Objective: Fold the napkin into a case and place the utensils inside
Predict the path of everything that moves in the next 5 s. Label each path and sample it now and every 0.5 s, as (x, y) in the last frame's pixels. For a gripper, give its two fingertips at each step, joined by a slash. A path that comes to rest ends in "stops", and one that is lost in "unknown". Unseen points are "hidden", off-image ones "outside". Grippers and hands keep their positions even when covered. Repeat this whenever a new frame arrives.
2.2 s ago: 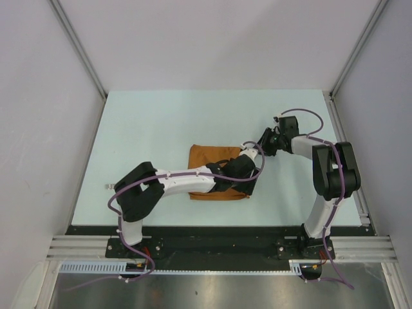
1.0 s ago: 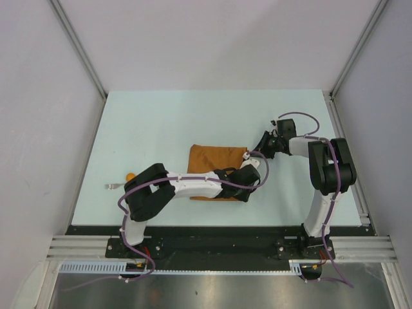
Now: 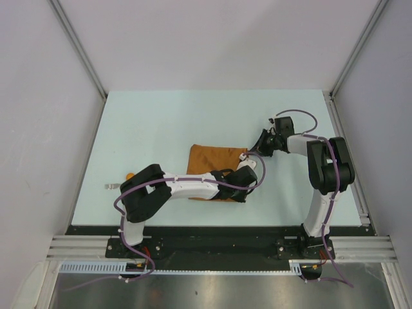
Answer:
robot's left gripper: (241, 195)/(243, 196) (241, 196)/(243, 196) (242, 196)/(242, 196) (240, 196)/(248, 200) (232, 174)/(243, 177) (208, 171)/(218, 171) (204, 176)/(213, 176) (204, 176)/(213, 176) (202, 176)/(211, 175) (199, 175)/(209, 175) (197, 180)/(205, 180)
robot's right gripper: (249, 153)/(249, 153) (249, 152)/(249, 152) (248, 153)/(248, 153) (248, 152)/(248, 152) (252, 152)/(252, 152) (240, 189)/(243, 189) (241, 197)/(245, 197) (240, 197)/(243, 198) (243, 197)/(243, 197) (249, 202)/(249, 202) (248, 190)/(257, 193)

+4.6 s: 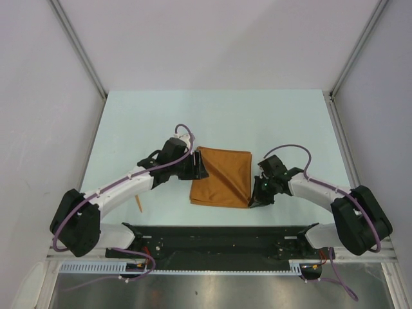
orange cloth napkin: (222, 178) (222, 178) (222, 178) (221, 176) (221, 176) (221, 176) (221, 176) (221, 174) (224, 169) stops
robot's left gripper: (197, 175)/(208, 175) (197, 184)/(203, 184) (194, 195)/(199, 194) (192, 197)/(197, 197) (192, 175)/(206, 174) (187, 147)/(201, 152) (192, 146)/(203, 150) (188, 144)/(202, 143) (189, 144)/(203, 145) (189, 152)/(199, 153) (183, 160)/(192, 158)
robot's right gripper: (249, 206)/(249, 206) (251, 176)/(258, 179) (249, 160)/(254, 162) (248, 152)/(248, 152) (245, 147)/(253, 150) (234, 170)/(251, 169) (234, 196)/(238, 196) (244, 196)/(246, 197) (253, 183)/(260, 184) (209, 188)/(224, 181) (206, 197)/(217, 190)

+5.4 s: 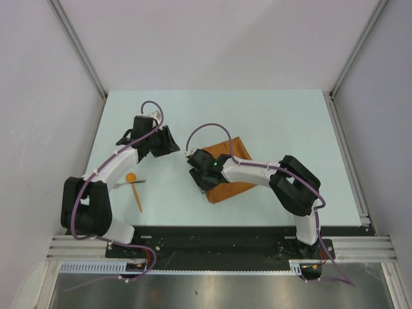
orange cloth napkin: (224, 169) (225, 169) (227, 169) (230, 169) (232, 169) (234, 169) stops
robot's left gripper: (171, 152)/(179, 149) (169, 158)/(177, 156) (182, 178)/(193, 172) (193, 176)/(203, 167) (199, 168)/(204, 163) (207, 160)/(207, 160) (219, 156)/(219, 156) (225, 156)/(225, 156) (226, 155)/(226, 155) (227, 155)/(227, 155) (229, 157)/(229, 157)
robot's right gripper: (203, 190)/(211, 185) (208, 186)/(209, 186) (210, 184)/(210, 184) (210, 185)/(210, 185) (214, 181)/(214, 181) (218, 179)/(218, 179) (227, 177)/(227, 177) (232, 178)/(232, 178) (236, 175)/(241, 177) (235, 174)/(244, 174) (238, 179)/(249, 180)

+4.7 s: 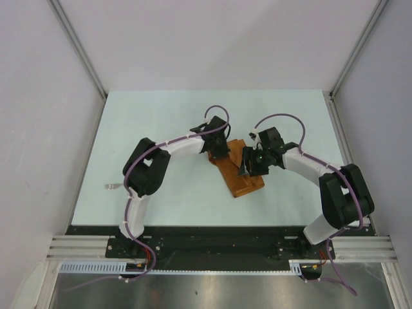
robot's left gripper: (228, 156)/(228, 156) (229, 157)/(229, 157) (230, 158)/(230, 158) (230, 159)/(230, 159) (230, 159)/(230, 159) (227, 154)/(238, 152) (229, 157)/(229, 157) (228, 157)/(228, 157) (228, 156)/(228, 156) (217, 141)/(217, 141) (213, 144)/(213, 144)
robot's right gripper: (239, 175)/(249, 175) (239, 182)/(248, 182) (240, 181)/(250, 180) (239, 180)/(241, 180) (236, 182)/(236, 182) (238, 182)/(238, 182) (238, 182)/(238, 182) (237, 171)/(237, 171) (233, 160)/(233, 160) (232, 158)/(232, 158) (228, 149)/(228, 149)

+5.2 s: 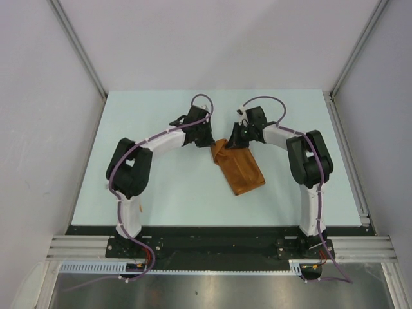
orange cloth napkin: (239, 167) (239, 167) (239, 167) (239, 167) (239, 167) (236, 168) (231, 172) (232, 173) (232, 173) (234, 169) (233, 169)
robot's left gripper: (215, 145)/(215, 145) (220, 148)/(220, 148) (223, 145)/(223, 145) (225, 147)/(225, 147) (222, 145)/(224, 145) (213, 158)/(215, 158) (209, 155)/(213, 155) (223, 154)/(225, 154) (223, 155)/(225, 155) (220, 154)/(222, 154) (221, 148)/(222, 148)
robot's right gripper: (226, 148)/(226, 148) (227, 148)/(227, 148) (232, 159)/(232, 159) (231, 180)/(231, 180) (244, 165)/(244, 165) (239, 161)/(239, 161) (230, 172)/(230, 172) (240, 151)/(242, 151) (236, 147)/(239, 148) (234, 140)/(234, 140) (233, 141)/(238, 142)

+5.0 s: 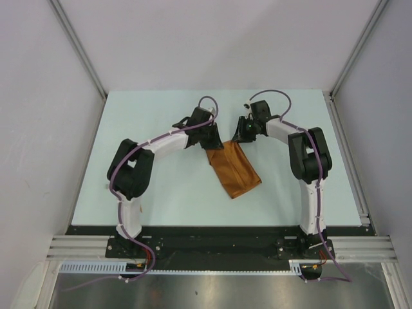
robot's left gripper: (221, 148)/(223, 148) (219, 145)/(219, 145) (222, 147)/(222, 147) (222, 147)/(222, 147) (221, 145)/(221, 145) (218, 143)/(224, 141) (227, 150)/(234, 150) (221, 164)/(227, 165) (221, 170)/(227, 172) (223, 166)/(228, 167) (227, 160)/(231, 161)
robot's right gripper: (234, 141)/(237, 142) (230, 147)/(236, 147) (222, 182)/(222, 182) (225, 183)/(225, 183) (232, 195)/(232, 195) (243, 161)/(249, 162) (248, 166)/(260, 171) (247, 185)/(247, 185) (242, 184)/(242, 184) (246, 181)/(246, 181) (248, 173)/(248, 174)

